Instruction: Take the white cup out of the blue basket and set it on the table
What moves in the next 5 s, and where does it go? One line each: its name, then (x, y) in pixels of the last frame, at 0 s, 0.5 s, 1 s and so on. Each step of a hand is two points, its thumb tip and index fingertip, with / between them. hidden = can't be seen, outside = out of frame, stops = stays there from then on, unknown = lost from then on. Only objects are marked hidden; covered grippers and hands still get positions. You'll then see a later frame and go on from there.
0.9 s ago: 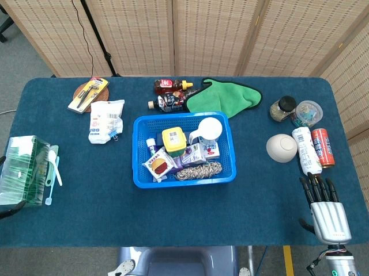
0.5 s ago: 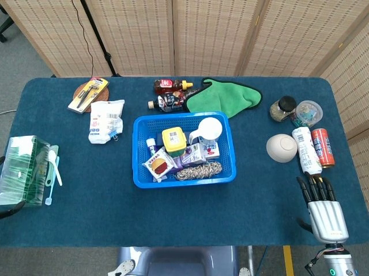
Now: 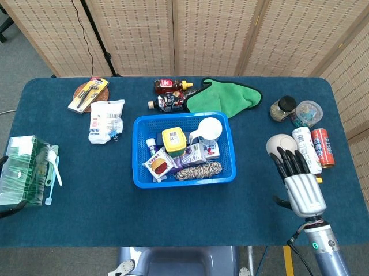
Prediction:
white cup with handle: (208, 131) (208, 131) (208, 131) (207, 131) (204, 129) (209, 121) (245, 101) (269, 125) (267, 137) (265, 141) (264, 145)
left robot hand: (26, 202)/(7, 157) (28, 199)/(12, 154) (29, 197)/(12, 152) (28, 196)/(10, 152) (27, 196)/(8, 151) (27, 196)/(9, 152) (31, 197)/(13, 153) stops
right robot hand: (274, 197)/(271, 154) (230, 171)/(221, 128) (211, 156)/(199, 115) (209, 146)/(200, 110) (209, 139)/(201, 111) (213, 133)/(207, 103) (248, 116)/(247, 82) (272, 137)/(272, 106) (270, 149)/(268, 121) (269, 153)/(266, 125) (270, 156)/(265, 128)

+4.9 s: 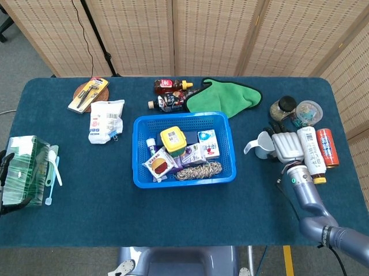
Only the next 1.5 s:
left robot hand: (31, 198)/(14, 154) (32, 198)/(15, 154) (30, 199)/(14, 155) (28, 207)/(12, 162)
right robot hand: (269, 156)/(264, 128) (274, 159)/(267, 129) (284, 164)/(281, 134) (299, 192)/(298, 152)

